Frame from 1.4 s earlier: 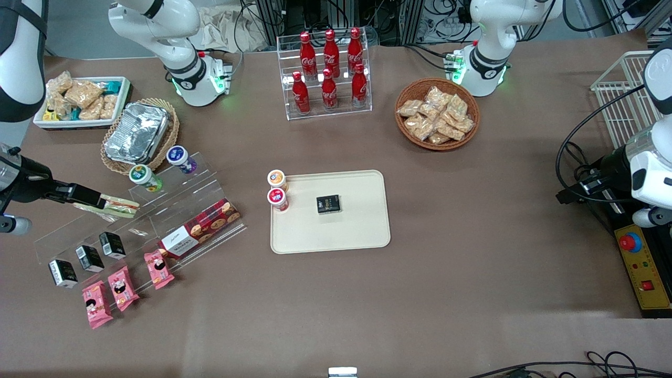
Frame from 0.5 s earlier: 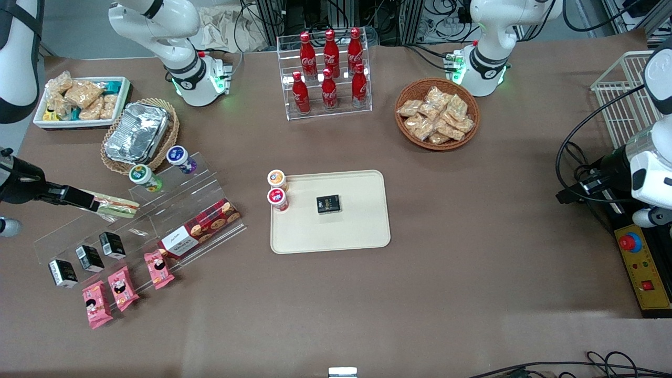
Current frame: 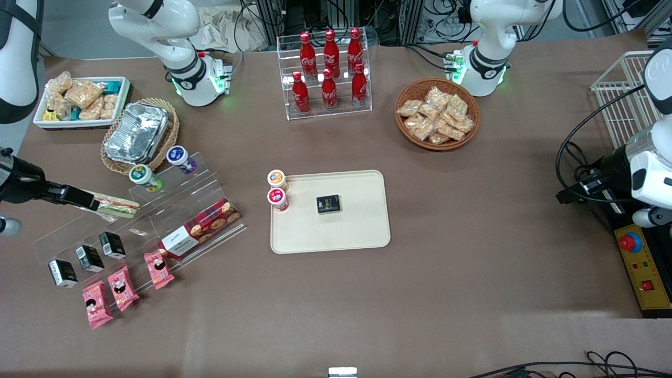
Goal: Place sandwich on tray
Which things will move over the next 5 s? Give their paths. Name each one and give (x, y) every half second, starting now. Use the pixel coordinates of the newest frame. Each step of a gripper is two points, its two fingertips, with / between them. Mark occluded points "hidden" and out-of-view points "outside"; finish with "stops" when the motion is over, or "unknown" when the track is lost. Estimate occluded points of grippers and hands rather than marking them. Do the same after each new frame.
wrapped triangular sandwich: (107, 205) (107, 205) (107, 205) (107, 205) (107, 205) (107, 205) (107, 205) (107, 205) (108, 205) (107, 205) (93, 208)
gripper: (64, 200)/(98, 206) (48, 199)/(81, 206) (39, 189)/(65, 207) (51, 180)/(57, 213) (54, 174)/(49, 209) (78, 174)/(69, 207) (88, 179)/(76, 209) (91, 181)/(79, 210) (97, 186)/(84, 213) (99, 197)/(93, 209) (86, 202)/(81, 210)

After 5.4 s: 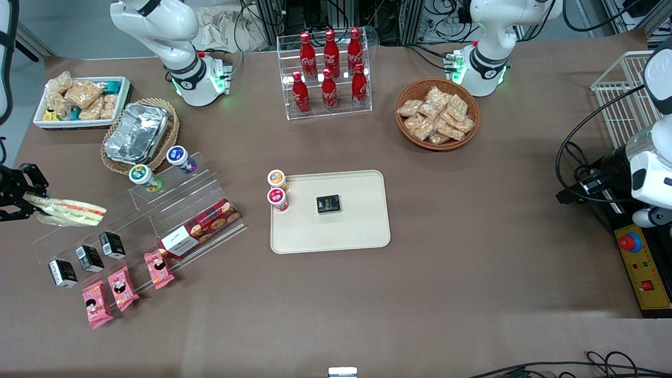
wrapped triangular sandwich: (68, 211) (92, 202) (113, 200) (140, 200) (183, 205) (253, 217) (314, 222) (334, 227) (340, 222) stops
gripper: (56, 205)/(51, 214) (78, 199)/(80, 208) (99, 197)/(104, 204) (118, 196)/(126, 199) (174, 200)/(185, 196) (240, 211)/(248, 204) (300, 216)/(305, 208) (317, 227)/(323, 216) (318, 231)/(328, 211) (309, 237)/(326, 211) (267, 243)/(290, 216)

